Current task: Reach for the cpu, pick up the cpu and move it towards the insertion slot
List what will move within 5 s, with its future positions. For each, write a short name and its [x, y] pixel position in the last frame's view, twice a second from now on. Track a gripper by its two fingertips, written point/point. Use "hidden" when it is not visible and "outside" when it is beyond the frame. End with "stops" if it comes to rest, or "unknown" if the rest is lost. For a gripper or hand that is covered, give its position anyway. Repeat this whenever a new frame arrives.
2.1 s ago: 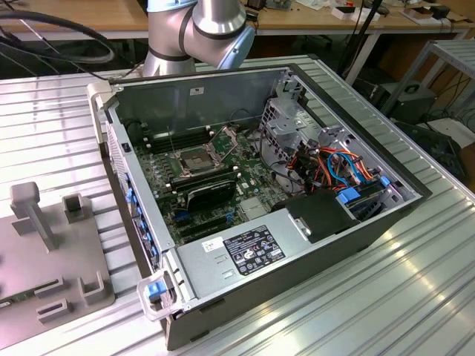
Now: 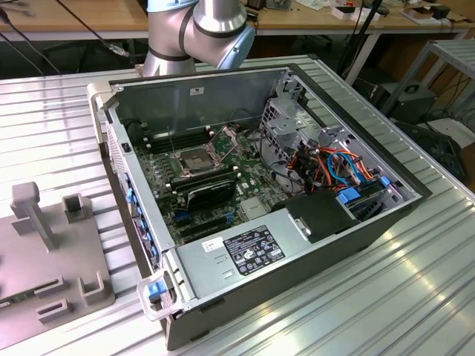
silver square CPU: hidden hidden hidden hidden hidden hidden hidden hidden hidden [33, 145] [56, 142]
gripper: outside outside outside outside outside outside outside [6, 152]/outside [33, 148]/outside [59, 143]/[9, 149] [76, 141]/[27, 146]

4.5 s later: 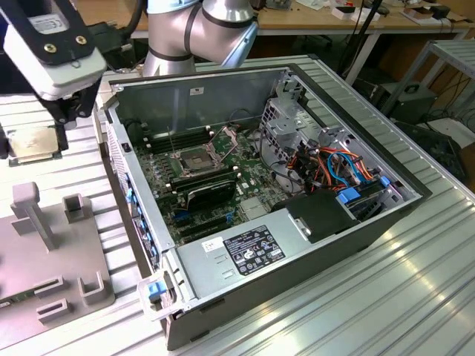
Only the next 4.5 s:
silver square CPU: [33, 145] [56, 142] [75, 139] [93, 136] [118, 133] [138, 130] [154, 128] [171, 125] [187, 123] [192, 122]
gripper: [59, 143]/[9, 149] [76, 141]/[27, 146] [98, 138]/[52, 143] [113, 135]/[70, 140] [134, 132]/[92, 137] [158, 129]/[120, 133] [172, 127]/[136, 130] [185, 125]/[150, 128] [200, 123]/[167, 127] [209, 123]/[178, 126]

